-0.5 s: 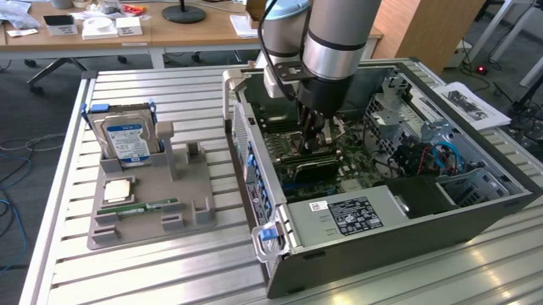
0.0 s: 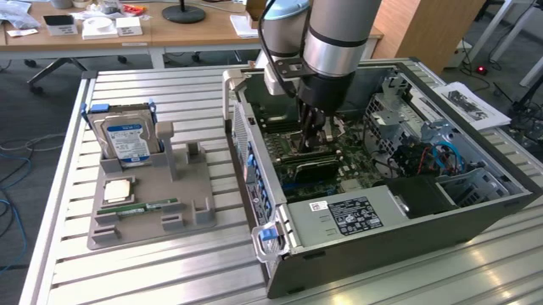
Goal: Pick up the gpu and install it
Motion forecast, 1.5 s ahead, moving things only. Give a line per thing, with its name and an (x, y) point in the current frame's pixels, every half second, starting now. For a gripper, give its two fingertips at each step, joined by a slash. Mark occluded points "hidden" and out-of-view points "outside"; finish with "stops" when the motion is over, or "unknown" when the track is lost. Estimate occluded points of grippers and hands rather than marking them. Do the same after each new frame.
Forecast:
gripper: (305, 151)/(305, 151) (307, 150)/(307, 151) (313, 149)/(313, 150) (314, 144)/(315, 144)

